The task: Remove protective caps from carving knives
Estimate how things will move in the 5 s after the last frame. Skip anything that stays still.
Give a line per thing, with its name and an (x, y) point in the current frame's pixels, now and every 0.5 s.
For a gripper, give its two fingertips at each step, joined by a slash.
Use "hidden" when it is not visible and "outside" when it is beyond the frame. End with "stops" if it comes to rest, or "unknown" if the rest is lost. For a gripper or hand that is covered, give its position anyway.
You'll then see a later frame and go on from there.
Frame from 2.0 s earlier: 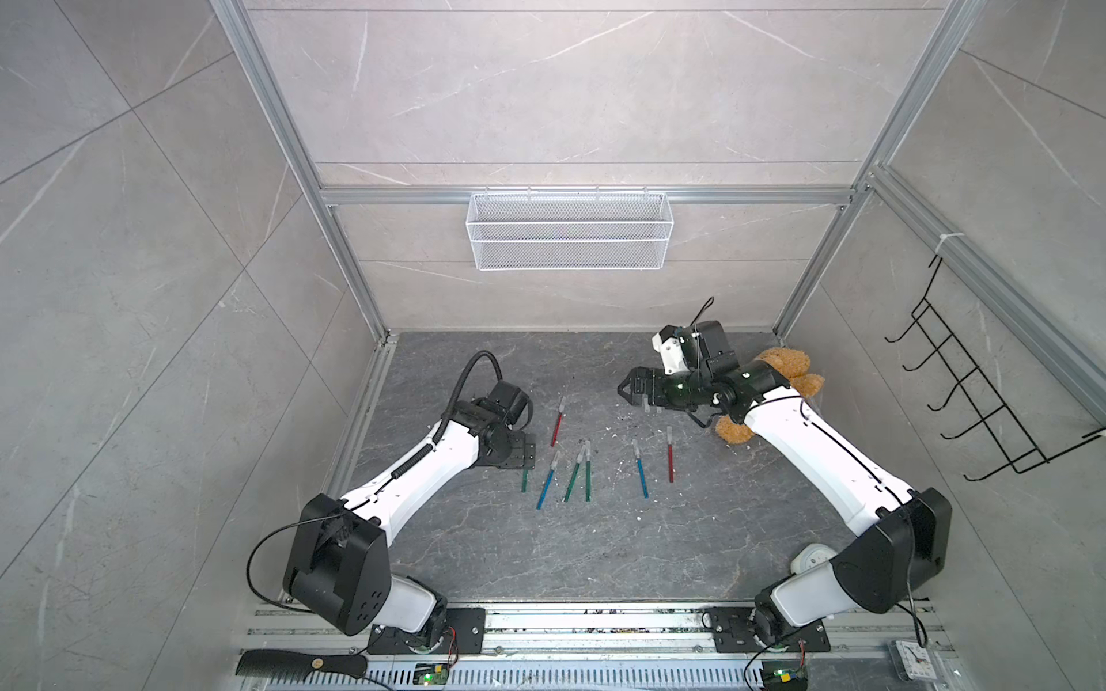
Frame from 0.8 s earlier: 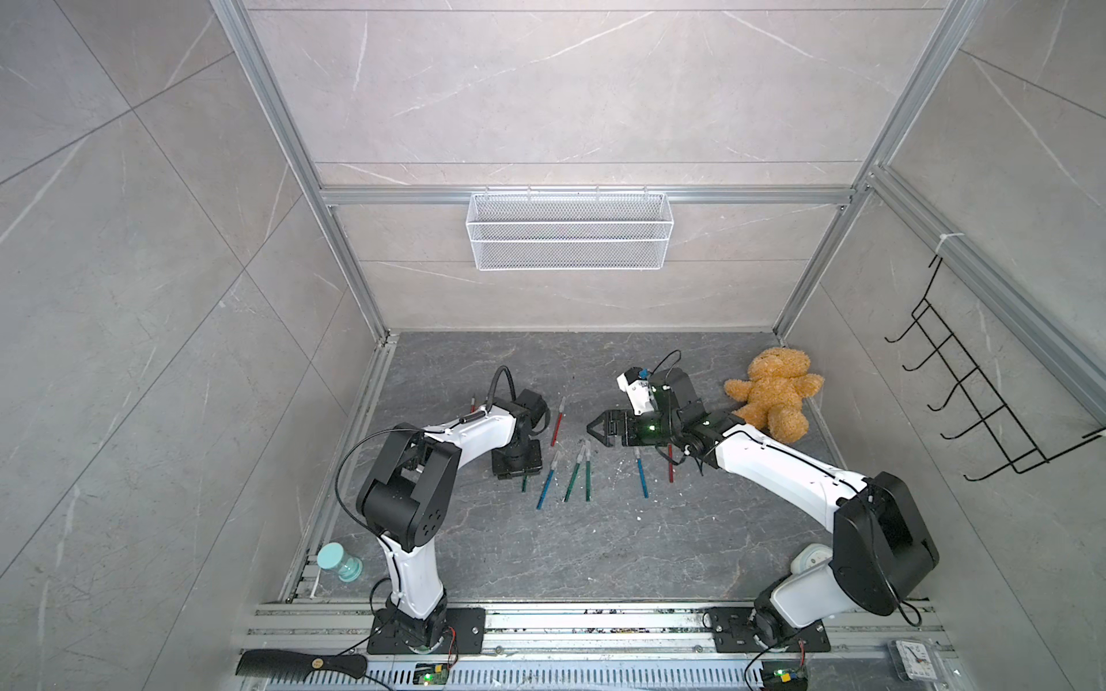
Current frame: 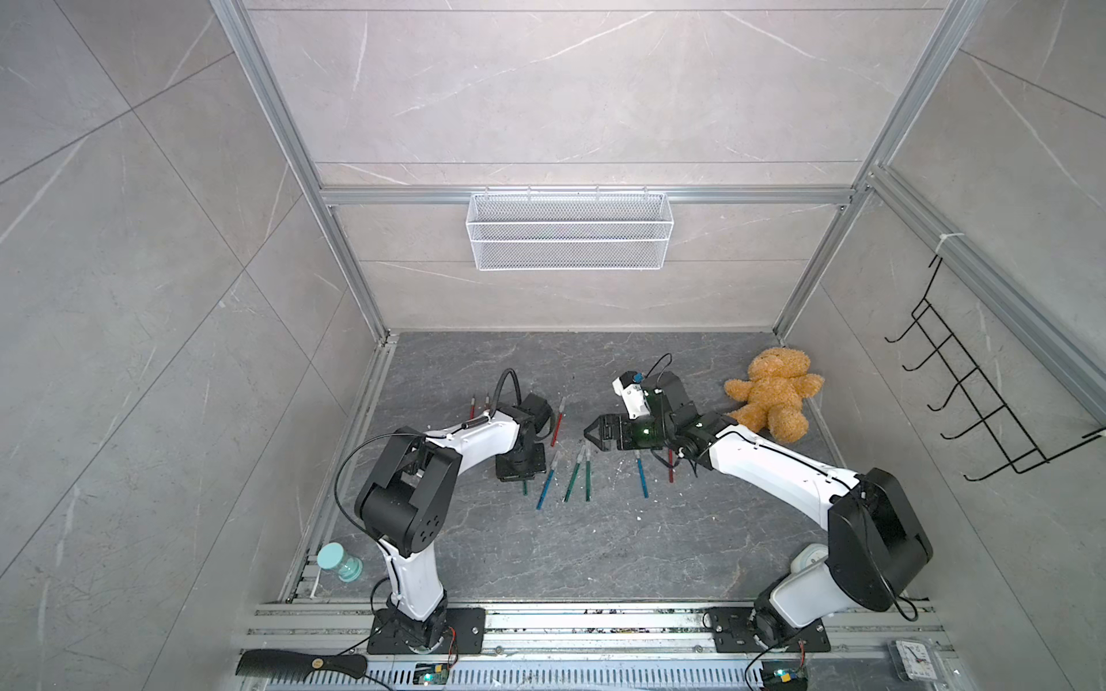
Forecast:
green carving knife: (525, 473) (527, 475) (542, 478) (550, 480) (550, 480) (550, 480) (550, 476) (550, 465) (548, 456) (549, 452) hidden
robot's left gripper: (524, 478)/(527, 478) (526, 480)/(528, 480) (540, 489)/(542, 489) (550, 489)/(552, 489) (550, 489)/(552, 489) (550, 489)/(552, 489) (550, 488)/(552, 488) (551, 477)/(554, 477) (553, 470)/(555, 470) (552, 464)/(554, 464) (553, 473)/(555, 474)
robot's right gripper: (585, 433)/(617, 432) (569, 433)/(600, 433) (556, 440)/(575, 443) (546, 438)/(560, 442) (546, 442)/(556, 445) (546, 445)/(552, 447) (548, 444)/(552, 446) (548, 431)/(552, 432) (550, 423)/(555, 424) (549, 417)/(554, 418) (549, 400)/(554, 402)

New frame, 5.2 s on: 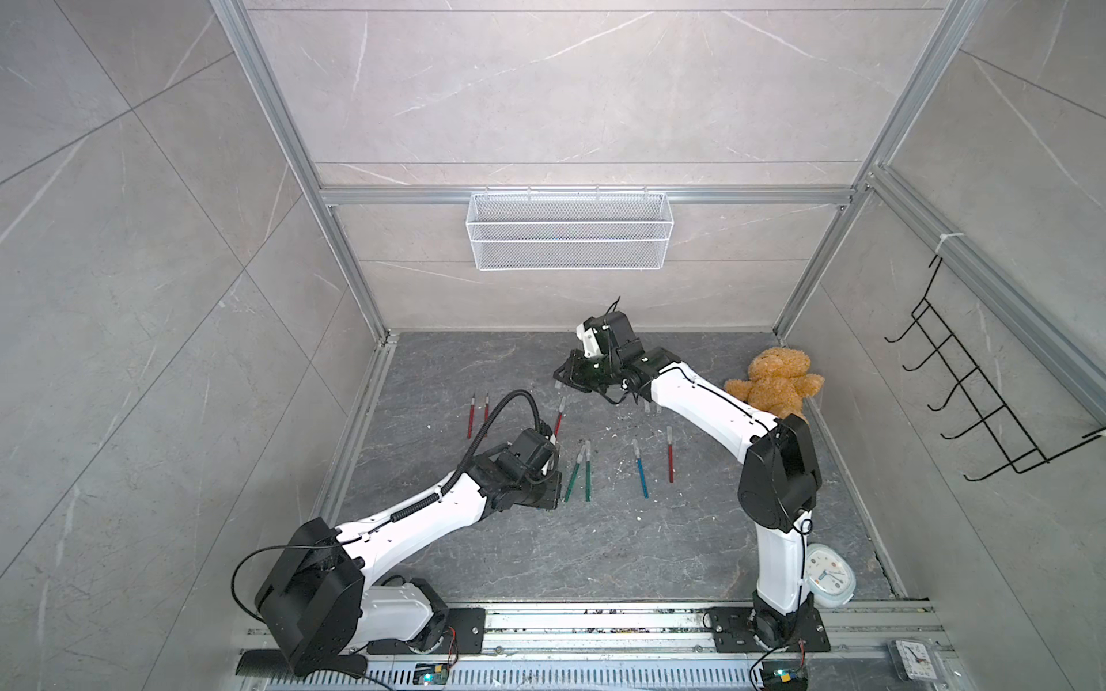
green carving knife: hidden hidden (510, 435) (501, 419) (497, 416) (496, 416) (496, 416) (496, 416) (496, 416) (496, 416) hidden
robot's left gripper: (551, 490)/(553, 490) (533, 476)/(535, 477) (508, 439)/(510, 439) (503, 422)/(505, 422) (496, 421)/(498, 421) (497, 420)/(499, 420) (497, 420)/(499, 420) (493, 421)/(502, 421) (493, 420)/(503, 421) (488, 399)/(507, 398) (478, 419)/(513, 416)
robot's right gripper: (554, 376)/(558, 378) (571, 383)/(576, 385) (599, 418)/(604, 419) (591, 439)/(595, 439) (589, 438)/(593, 438) (587, 440)/(591, 441) (586, 441)/(590, 441) (585, 442)/(590, 442) (585, 442)/(589, 442) (588, 442)/(592, 442) (605, 419)/(610, 420)

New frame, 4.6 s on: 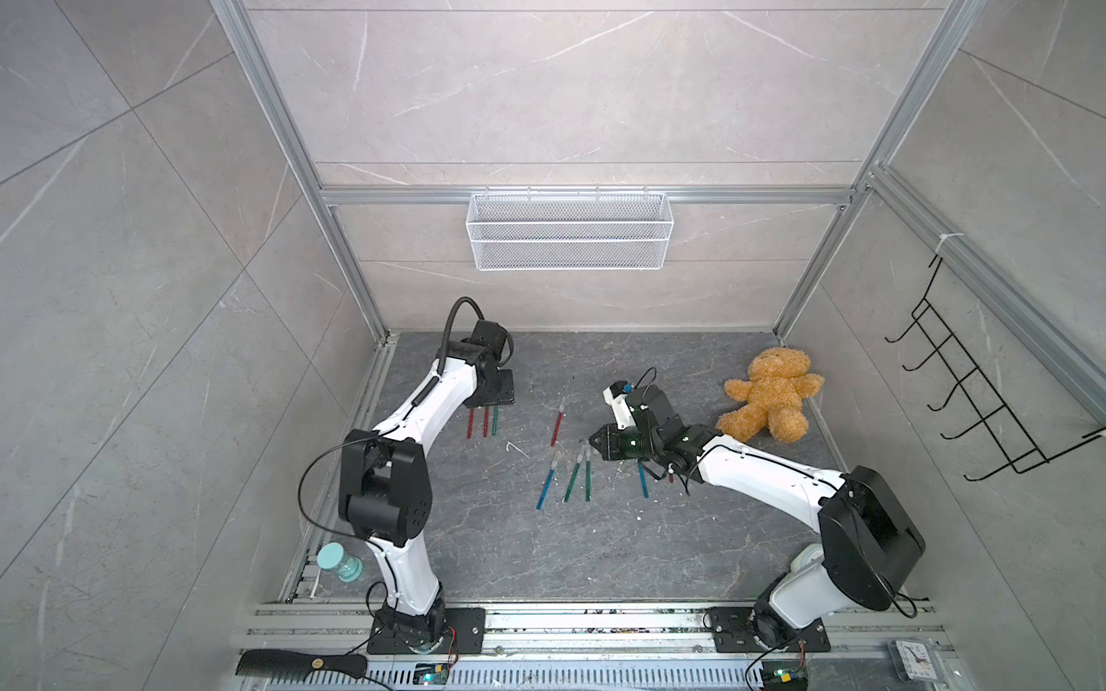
robot's left gripper: (486, 400)/(508, 398) (473, 430)/(513, 427) (486, 448)/(531, 458) (481, 445)/(525, 458) (479, 444)/(524, 458) (480, 445)/(524, 459) (480, 446)/(524, 460) (480, 446)/(524, 461) (482, 448)/(524, 463) (495, 459)/(536, 473) (508, 466)/(548, 476)
robot's right gripper: (590, 441)/(595, 440) (608, 416)/(613, 416) (629, 406)/(634, 407) (628, 394)/(633, 394) (633, 404)/(638, 404) (638, 403)/(643, 403) (637, 403)/(644, 403) (635, 404)/(645, 404) (630, 390)/(643, 390) (620, 379)/(657, 379) (604, 438)/(643, 435)

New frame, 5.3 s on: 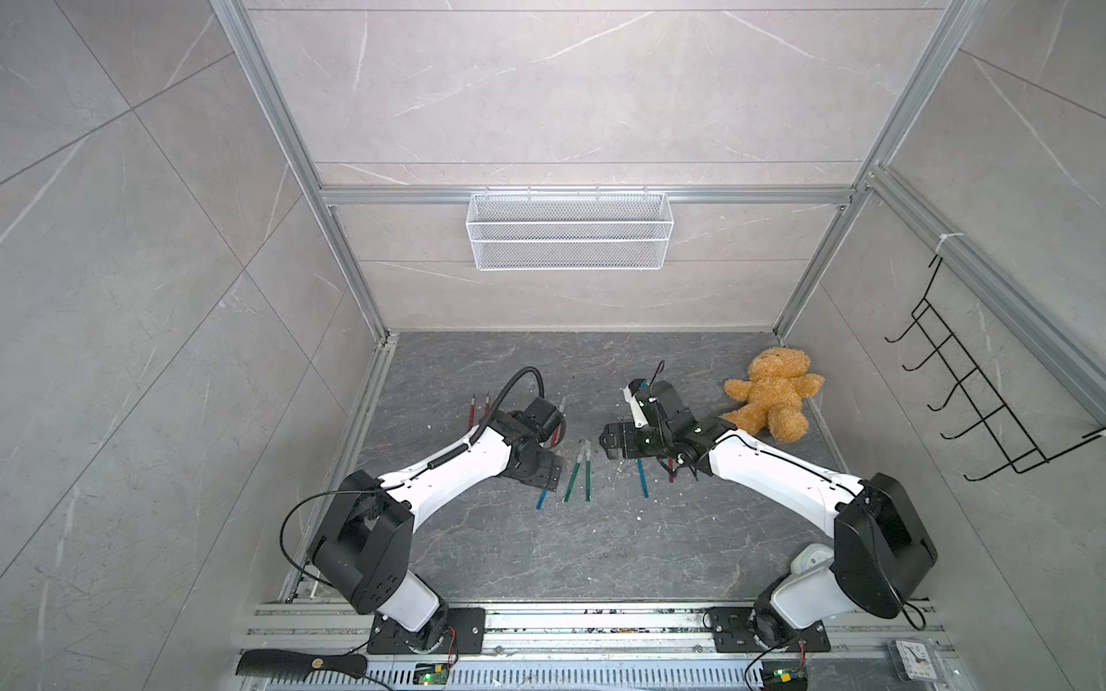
robot's left gripper: (511, 470)/(551, 479) (521, 478)/(555, 485) (533, 493)/(553, 498) (544, 494)/(549, 495) (540, 497)/(542, 498) (550, 492)/(552, 492) (563, 496)/(565, 497) stops
robot's right gripper: (601, 441)/(639, 437) (603, 439)/(641, 437) (604, 439)/(642, 437) (604, 439)/(642, 437) (600, 442)/(637, 441) (587, 437)/(616, 445) (571, 448)/(587, 455) (570, 451)/(580, 456) stops

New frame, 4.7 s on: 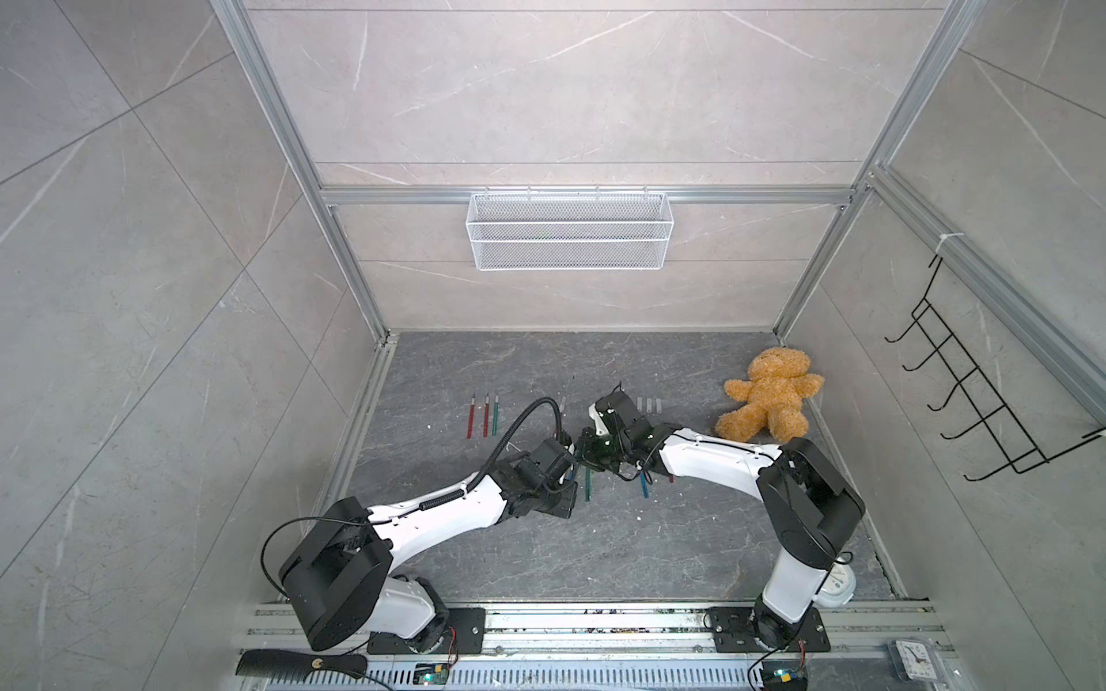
blue carving knife: hidden hidden (565, 473) (560, 470) (557, 475) (553, 482) hidden (520, 425) (511, 417) stops
robot's left gripper: (565, 497)/(567, 498) (566, 496)/(567, 497) (560, 491)/(562, 491) (557, 486)/(559, 486) (560, 481)/(562, 481) (549, 512)/(551, 513) (532, 466)/(534, 466) (521, 431)/(523, 431) (511, 419)/(512, 419) stops
robot's right gripper: (568, 455)/(573, 457) (568, 452)/(572, 454) (562, 445)/(567, 446) (558, 439)/(563, 441) (560, 434)/(565, 436) (568, 389)/(573, 391) (599, 407)/(603, 409) (605, 442)/(609, 442) (603, 439)/(607, 439) stops

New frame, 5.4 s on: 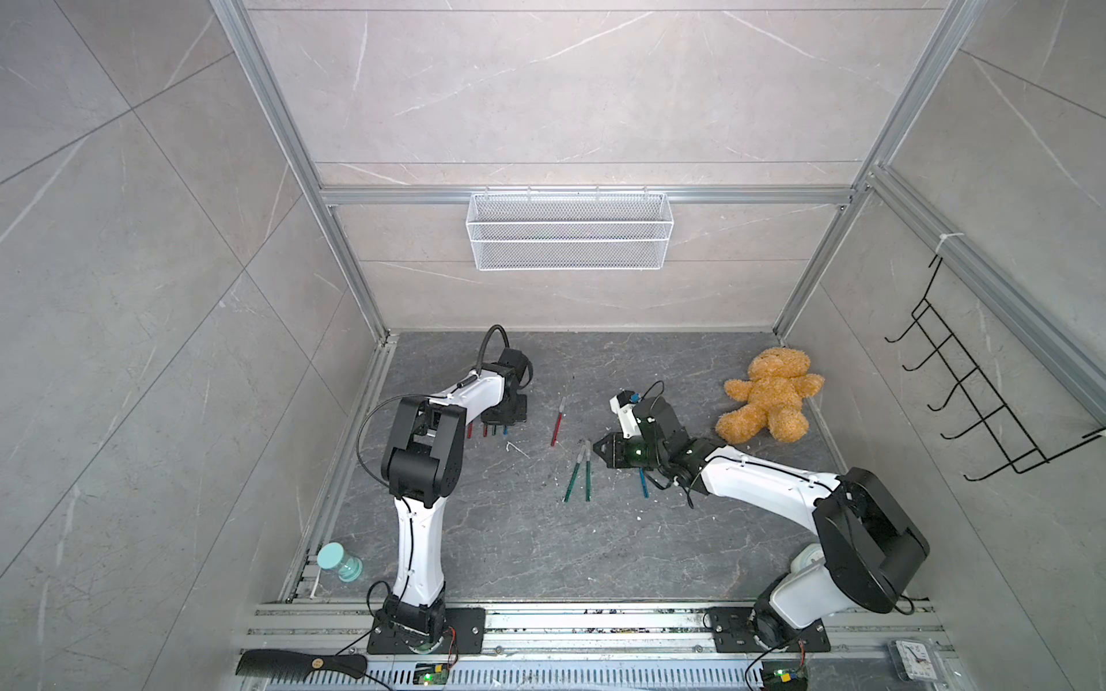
robot's left gripper: (506, 421)/(507, 421) (505, 421)/(507, 421) (503, 421)/(510, 421) (503, 418)/(516, 418) (507, 396)/(534, 397) (517, 415)/(557, 419) (512, 426)/(554, 426) (513, 434)/(555, 430) (515, 436)/(557, 431) stops
robot's right gripper: (594, 448)/(598, 448) (591, 452)/(595, 452) (590, 451)/(595, 451) (590, 451)/(594, 451) (596, 450)/(600, 450) (604, 441)/(609, 441) (616, 414)/(621, 415) (619, 404)/(624, 405) stops

